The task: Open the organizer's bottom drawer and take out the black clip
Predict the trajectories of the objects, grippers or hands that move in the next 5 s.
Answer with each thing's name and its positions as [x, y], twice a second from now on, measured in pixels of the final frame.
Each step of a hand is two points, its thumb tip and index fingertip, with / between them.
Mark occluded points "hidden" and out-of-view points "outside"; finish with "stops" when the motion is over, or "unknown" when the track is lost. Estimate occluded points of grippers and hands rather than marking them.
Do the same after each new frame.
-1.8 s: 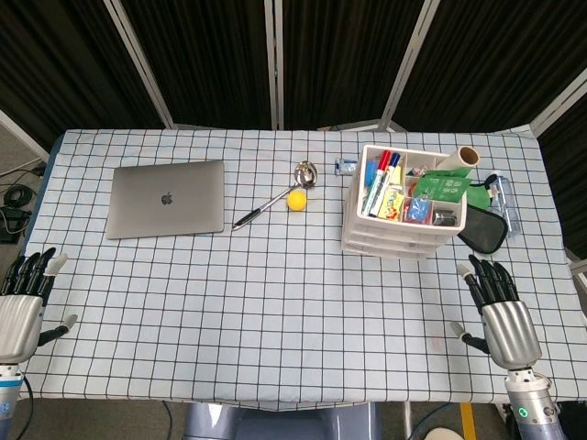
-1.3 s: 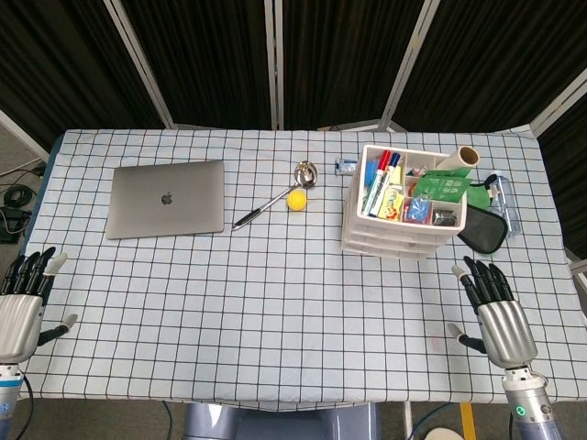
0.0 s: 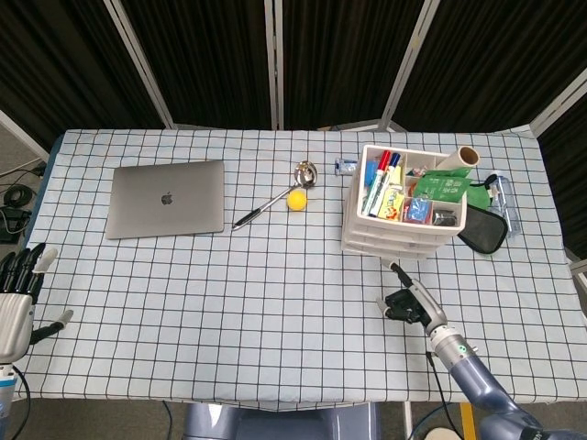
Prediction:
left robot hand: [71, 312]/[54, 249] [72, 312]/[55, 250] [73, 313]/[57, 251] [74, 313]/[59, 252] [76, 313]/[61, 253] [77, 314]/[63, 253] [78, 314]/[65, 253] [79, 315]/[67, 254] [81, 316]/[69, 255] stops
right robot hand: [379, 300]/[382, 260] [371, 289]/[376, 257] [368, 281]/[373, 256] [368, 277]/[377, 253] [365, 273]/[371, 253] [360, 272]/[361, 254] [358, 271]/[359, 255] [363, 267]/[365, 252] [367, 267]/[369, 253] [368, 268]/[371, 253] [363, 265]/[367, 252]

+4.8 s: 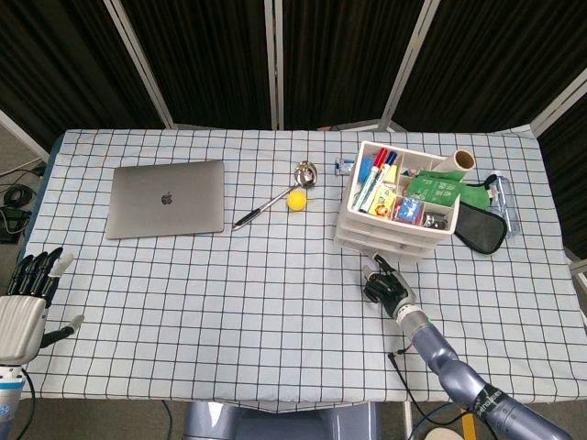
white plastic drawer organizer: [395, 201] [390, 199] [386, 200] [382, 201] stops
clear plastic drawer: [380, 238] [375, 237] [371, 238] [366, 244] [361, 250] [361, 250] [361, 250] [361, 250] [360, 253] [353, 264] [349, 272]
right robot hand: [365, 267]/[371, 252] [359, 263]/[362, 251] [355, 264]/[357, 252] [349, 272]/[348, 258] [339, 287]/[333, 269] [335, 302]/[332, 275] [353, 312]/[350, 264] [371, 309]/[367, 260] [376, 304]/[371, 266] [372, 305]/[364, 282] [367, 317]/[358, 294]

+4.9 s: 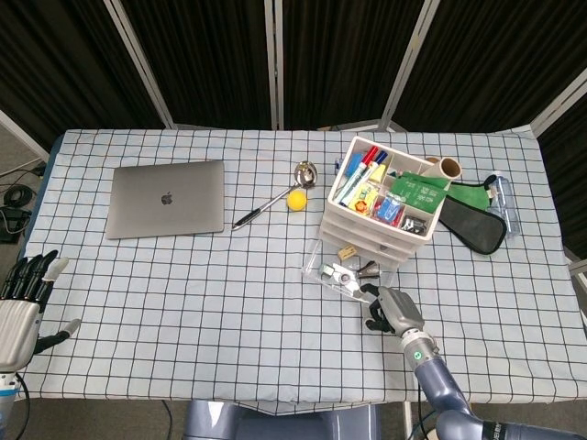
white plastic drawer organizer: [381, 202] [376, 208] [372, 214] stops
clear plastic drawer: [349, 270] [346, 278] [343, 284] stops
black clip: [369, 270] [366, 278] [362, 283] stops
right robot hand: [368, 314]/[359, 292] [366, 327]/[354, 302] [362, 336]/[350, 306] [354, 337]/[348, 292] [351, 338]/[349, 286] [361, 322]/[356, 276] [367, 309]/[358, 275] [364, 307]/[350, 277] [369, 306]/[351, 276] [370, 299]/[355, 275] [370, 297]/[357, 275]

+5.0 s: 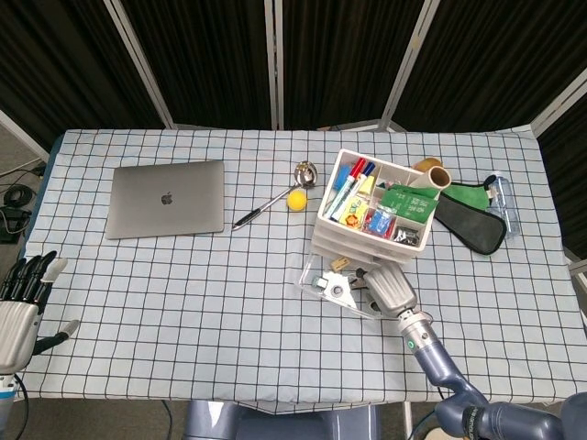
black clip: [361, 283] [363, 282] [363, 282] [363, 282] [361, 285] [360, 287] [360, 286] [373, 283] [405, 278] [437, 280] [420, 310]
right robot hand: [370, 297]/[357, 275] [371, 295]/[359, 274] [371, 295]/[359, 274] [370, 294]/[359, 275] [368, 295]/[358, 277] [366, 296]/[357, 278] [366, 294]/[357, 277] [380, 291]/[371, 275] [412, 286]/[406, 270] [451, 283]/[448, 265] [467, 285]/[466, 258]

